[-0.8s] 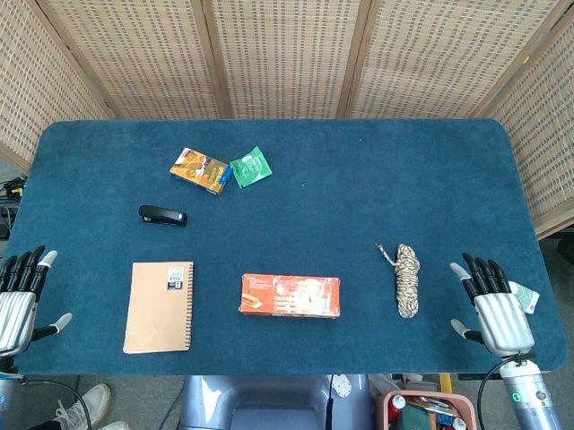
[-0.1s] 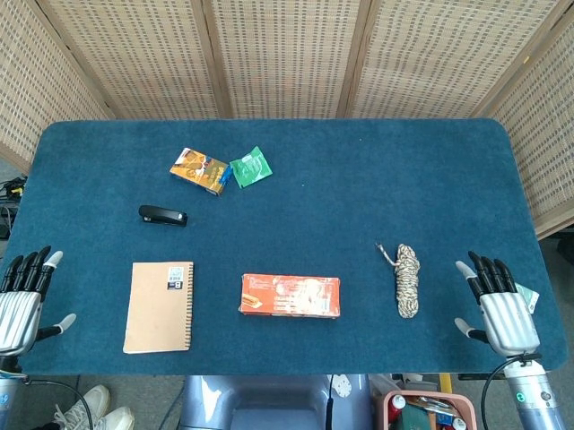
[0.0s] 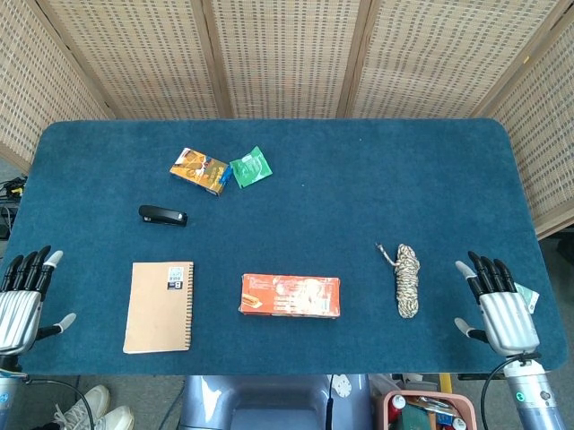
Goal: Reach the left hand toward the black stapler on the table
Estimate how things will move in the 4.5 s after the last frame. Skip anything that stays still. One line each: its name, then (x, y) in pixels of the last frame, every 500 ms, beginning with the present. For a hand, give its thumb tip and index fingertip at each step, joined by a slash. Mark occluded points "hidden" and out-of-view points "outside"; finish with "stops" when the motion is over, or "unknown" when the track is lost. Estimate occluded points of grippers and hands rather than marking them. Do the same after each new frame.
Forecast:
black stapler: (162, 215) (162, 215) (162, 215) (162, 215) (162, 215) (164, 214) (168, 213) (165, 232) (151, 281) (159, 299)
left hand: (74, 315)/(61, 252) (79, 297)/(69, 236) (95, 261)/(92, 208) (122, 232)/(124, 188) (146, 226)/(152, 187) (161, 223)/(167, 195) (169, 221)/(173, 200) (165, 239)/(171, 219) (147, 288)/(156, 268) (153, 304)/(166, 284)

